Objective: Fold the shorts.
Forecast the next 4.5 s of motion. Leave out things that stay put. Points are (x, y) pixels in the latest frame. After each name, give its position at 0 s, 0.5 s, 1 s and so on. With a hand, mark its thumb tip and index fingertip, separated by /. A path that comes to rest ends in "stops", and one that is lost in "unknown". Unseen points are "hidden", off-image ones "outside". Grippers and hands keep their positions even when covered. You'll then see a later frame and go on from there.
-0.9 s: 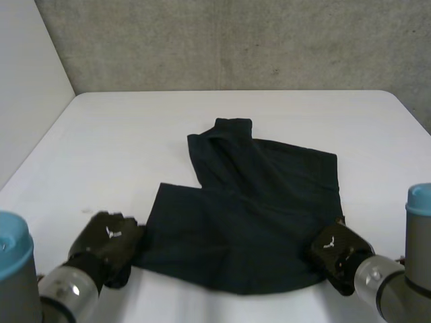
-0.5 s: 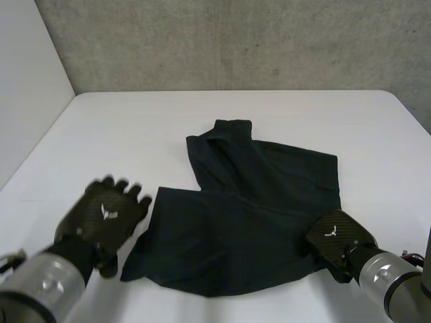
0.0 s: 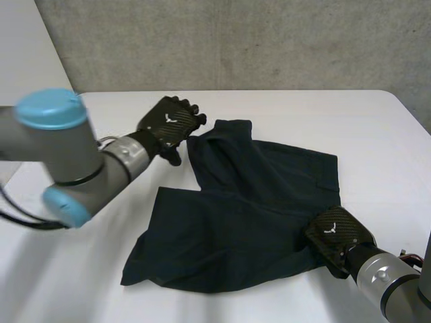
dark green shorts: (245, 215) (245, 215) (238, 213) (227, 213) (221, 211) (225, 218) (246, 241) (258, 199) (262, 187) (263, 186)
left robot hand: (176, 162)/(203, 119) (195, 151)/(212, 130) (177, 159)/(189, 139) (145, 165)/(156, 128) (128, 225)/(141, 173) (132, 311)/(145, 263) (134, 280)/(141, 253) (175, 166)/(184, 144) (187, 136)/(199, 96) (176, 199)/(184, 138)
right robot hand: (319, 255)/(306, 235) (319, 255)/(305, 236) (319, 255)/(305, 236) (319, 249)/(304, 228) (317, 236)/(302, 212) (321, 247)/(307, 225) (338, 277)/(328, 258) (340, 192)/(330, 178) (355, 158)/(343, 114) (334, 221)/(324, 169)

